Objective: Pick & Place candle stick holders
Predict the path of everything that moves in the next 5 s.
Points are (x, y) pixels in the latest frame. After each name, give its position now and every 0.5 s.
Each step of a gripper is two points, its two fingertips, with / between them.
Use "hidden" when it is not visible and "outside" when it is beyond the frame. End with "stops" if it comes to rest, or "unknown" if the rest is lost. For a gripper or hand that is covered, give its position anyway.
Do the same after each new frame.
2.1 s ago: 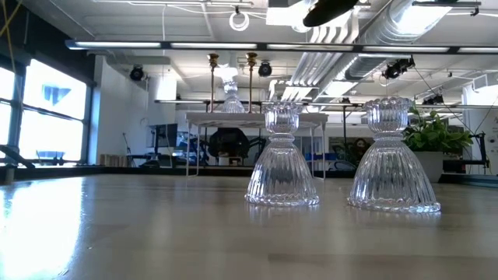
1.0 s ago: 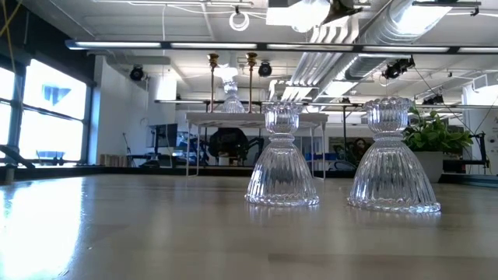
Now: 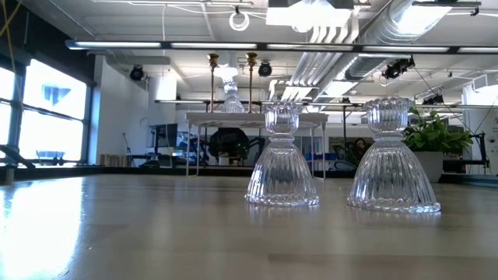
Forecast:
brass candlestick: hidden hidden hidden (286, 27) (282, 46) (291, 61) (294, 71) (290, 82) (290, 89) stops
robot's left gripper: outside outside outside outside outside outside (232, 13)/(236, 10) outside outside stops
robot's right gripper: outside outside outside (284, 31)/(284, 31) (273, 60)/(273, 60) (291, 66)/(291, 66) (290, 85)/(290, 86) (286, 97)/(286, 97) (287, 103)/(288, 103) (287, 113)/(287, 114) (284, 112)/(284, 113)

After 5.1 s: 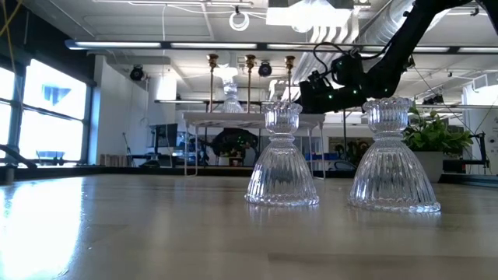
robot's right gripper: (283, 112)/(284, 113) (282, 112)/(285, 115) (280, 108)/(284, 112) (282, 103)/(286, 106) (285, 103)/(289, 106) (286, 95)/(290, 97) (301, 93)/(306, 94) (320, 56)/(320, 61) outside outside/(461, 19) outside

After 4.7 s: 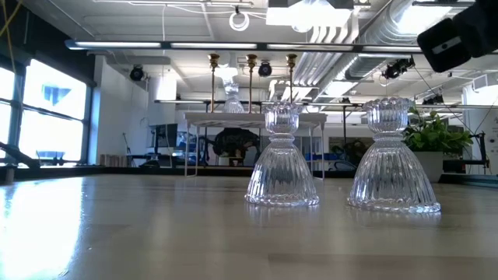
robot's right gripper: outside/(488, 35) outside outside/(465, 5) outside/(432, 44) (467, 77)/(409, 82) (458, 81)/(405, 93) (459, 94)/(409, 113) (482, 102)/(420, 120) (473, 108)/(409, 123) (469, 122)/(395, 134) (469, 121)/(388, 138)

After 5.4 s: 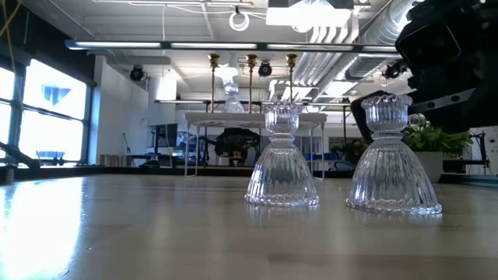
ribbed glass candle holder: (391, 159) (397, 159) (403, 159) (406, 159) (411, 158) (420, 155) (409, 130) (355, 62) (320, 55) (290, 65) (267, 75)
robot's right gripper: (461, 121)/(376, 139) (455, 127)/(365, 146) (454, 125)/(369, 146) (446, 126)/(371, 144) (444, 127)/(379, 143) (429, 129)/(394, 136) (419, 109)/(386, 116) (358, 42)/(338, 50) outside/(290, 6) (278, 15)/(276, 21) (263, 67)/(264, 69)

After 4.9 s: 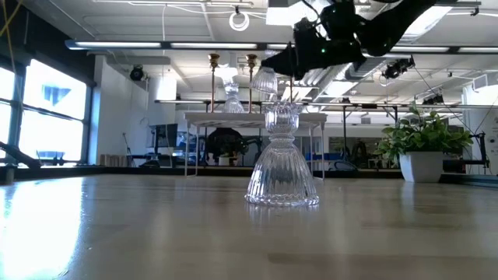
ribbed glass candle holder: (267, 73) (266, 84) (266, 93) (266, 94) stops
robot's right gripper: (263, 62)/(264, 65) (260, 83)/(263, 84) (262, 88)/(264, 89) (262, 89)/(265, 89) (262, 91)/(265, 92) (263, 93)/(265, 93) stops

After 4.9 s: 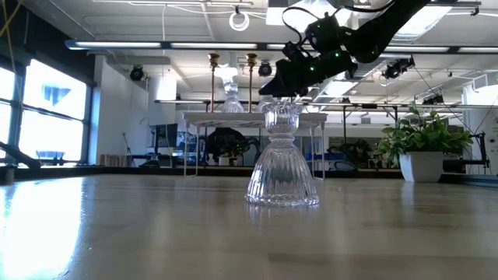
robot's left gripper: outside outside outside outside outside outside outside outside outside (234, 24)/(236, 12) (242, 21)/(241, 10)
robot's right gripper: (261, 92)/(267, 95) (262, 93)/(267, 94) (257, 88)/(263, 88) (259, 91)/(266, 91) (261, 90)/(268, 89) (257, 86)/(263, 83) (258, 76)/(266, 71) outside outside outside outside

